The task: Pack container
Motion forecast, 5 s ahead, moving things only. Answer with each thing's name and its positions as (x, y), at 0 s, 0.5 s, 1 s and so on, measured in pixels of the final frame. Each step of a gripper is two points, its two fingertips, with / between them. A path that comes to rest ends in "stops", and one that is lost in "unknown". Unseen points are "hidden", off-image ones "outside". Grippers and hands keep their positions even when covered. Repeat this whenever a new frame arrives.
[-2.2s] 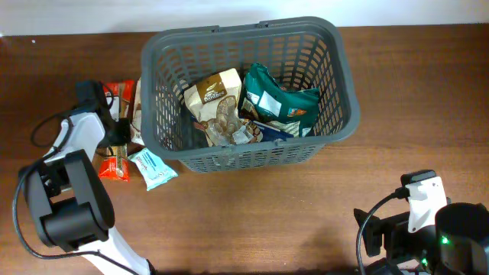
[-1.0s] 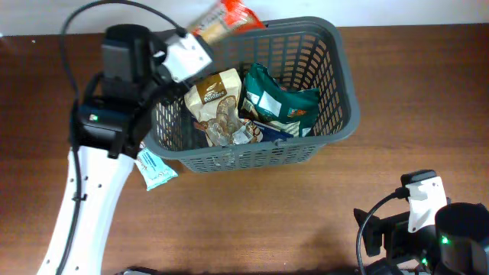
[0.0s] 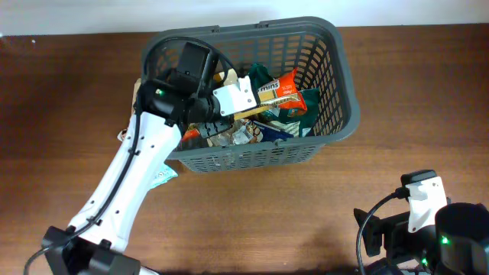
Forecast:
orange spaghetti packet: (241, 111) (240, 136) (240, 141) stops
robot's left gripper: (229, 110)/(231, 115) (194, 30)/(228, 72) outside/(59, 68) (66, 108)/(102, 103) (120, 120)/(147, 118) (134, 126)/(150, 125) (144, 126)/(144, 126) (127, 118)/(127, 118) (117, 121)/(130, 119) (99, 135)/(128, 128) (119, 135)/(146, 131)

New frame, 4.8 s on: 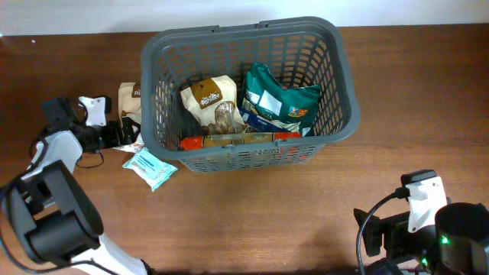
beige and brown pouch: (134, 117) (134, 117) (137, 115) (138, 115) (171, 98) (204, 82) (220, 91) (221, 114) (220, 121) stops
robot's left gripper: (114, 133)/(142, 129) (126, 134)/(149, 132) (136, 129)/(150, 129) (142, 129)/(143, 129) (82, 56)/(82, 56) (175, 67)/(175, 67) (190, 101)/(190, 101) (138, 43)/(176, 84) (54, 112)/(97, 111) (102, 165)/(133, 149) (131, 169)/(161, 153)

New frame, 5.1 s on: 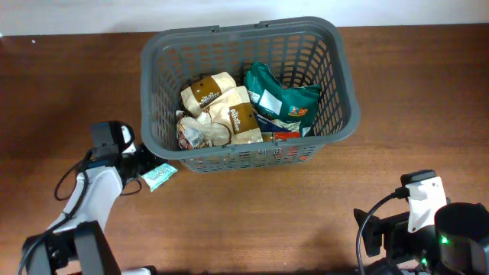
light blue wipes packet: (150, 169) (150, 170) (147, 169) (151, 147) (185, 104) (219, 61) (264, 75) (265, 87) (270, 107) stops
robot's left gripper: (133, 170)/(163, 153) (138, 172)/(158, 159) (143, 169)/(154, 161) (94, 141)/(104, 133) (80, 33)/(94, 32) (210, 51)/(218, 56) (263, 65)/(269, 69) (251, 69)/(283, 81) (191, 80)/(238, 95) (112, 180)/(166, 195) (119, 228)/(167, 238)

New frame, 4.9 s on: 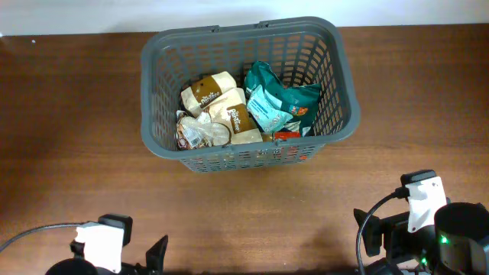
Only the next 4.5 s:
robot's left gripper: (119, 227)/(167, 237) (103, 221)/(154, 224) (125, 188)/(173, 199) (161, 176)/(198, 193) (165, 179)/(202, 196) stops
robot's right gripper: (356, 212)/(404, 198) (356, 212)/(404, 198) (356, 212)/(403, 198) (356, 212)/(403, 198) (356, 212)/(403, 198) (357, 212)/(404, 198) (374, 200)/(427, 185) (311, 192)/(347, 172) (298, 203)/(328, 181) (297, 204)/(327, 181)

